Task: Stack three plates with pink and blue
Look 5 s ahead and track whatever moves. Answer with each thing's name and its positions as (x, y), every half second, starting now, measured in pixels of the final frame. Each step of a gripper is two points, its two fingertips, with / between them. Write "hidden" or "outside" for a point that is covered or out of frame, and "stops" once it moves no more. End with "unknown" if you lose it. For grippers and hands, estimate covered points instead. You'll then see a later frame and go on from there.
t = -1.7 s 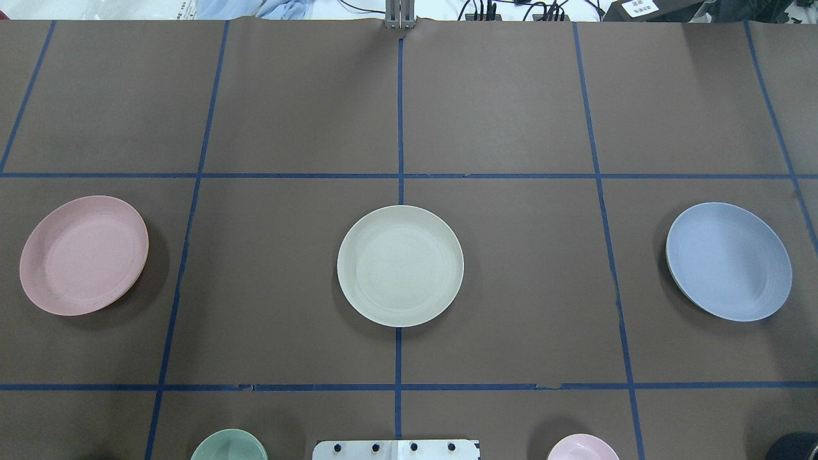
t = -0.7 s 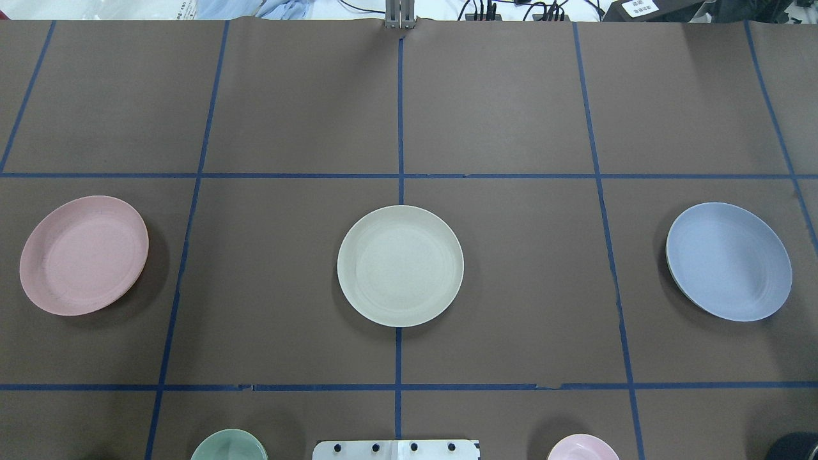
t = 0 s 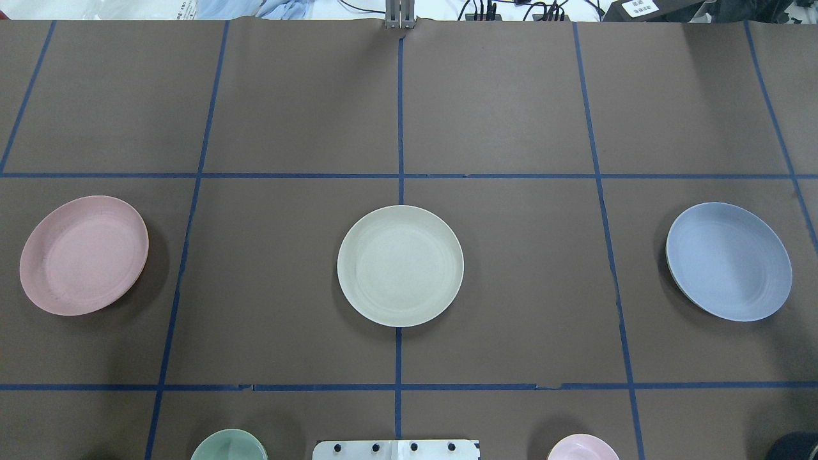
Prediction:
pink plate: (84, 254) (84, 254) (84, 254) (84, 254) (84, 254) (85, 256) (94, 257) (124, 251) (155, 245) (308, 241) (387, 254)
robot's left gripper: outside outside outside outside (3, 225)/(38, 240) (29, 236)/(44, 243) (38, 241)/(41, 242) (53, 240)/(54, 241) (103, 218)/(105, 218) (256, 225)/(257, 226) (327, 241)/(329, 241)
robot's right gripper: outside outside (774, 188)/(814, 170) (774, 193)/(813, 176) (778, 198)/(817, 181) stops

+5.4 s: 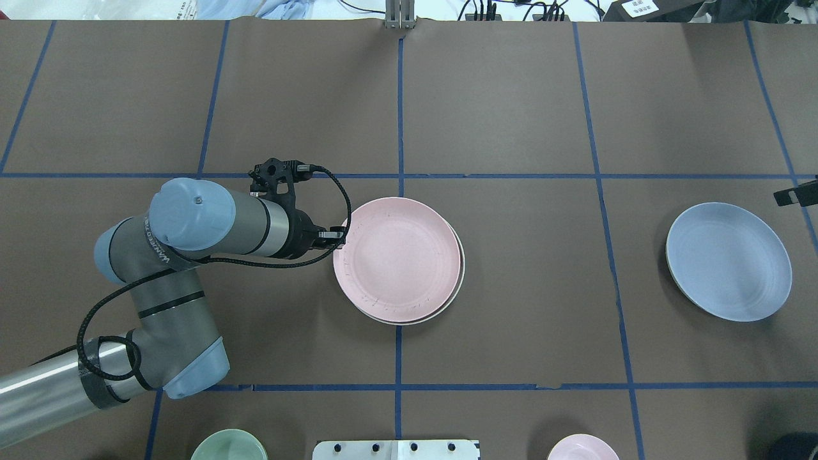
blue plate: (729, 261) (729, 261) (729, 261) (729, 261) (729, 261) (732, 273) (721, 273) (659, 232) (573, 176) (488, 199) (415, 231)
robot's left gripper: (334, 242)/(340, 241) (292, 219)/(326, 225) (104, 154)/(138, 183) outside outside outside outside outside outside outside outside
robot's right gripper: (779, 199)/(817, 182) (783, 206)/outside (808, 227)/outside (789, 246)/outside (774, 259)/(807, 250) (774, 263)/(795, 258) (774, 255)/(776, 254) (721, 206)/(723, 206) (632, 162)/(634, 162) (521, 194)/(523, 194) (480, 225)/(482, 226)

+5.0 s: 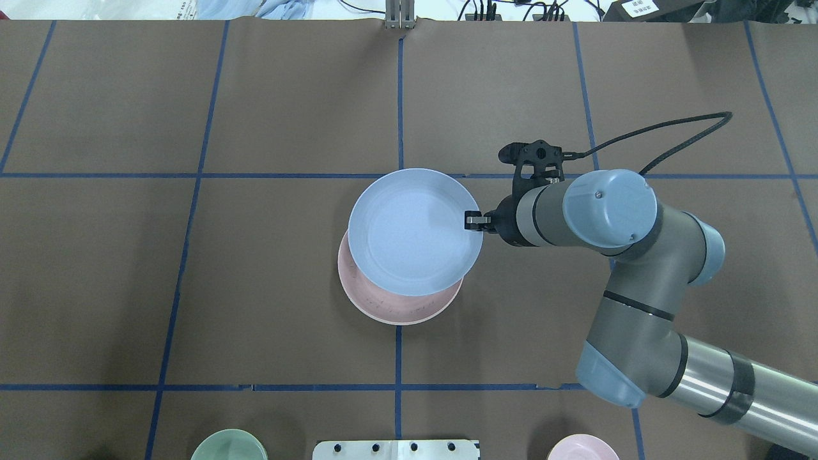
blue plate: (415, 231) (405, 250) (401, 261) stops
robot's right gripper: (480, 225)/(482, 226) (467, 243)/(469, 243) (455, 233)/(487, 234) (523, 162)/(572, 162) (668, 112)/(716, 100) (812, 139)/outside outside outside outside outside outside

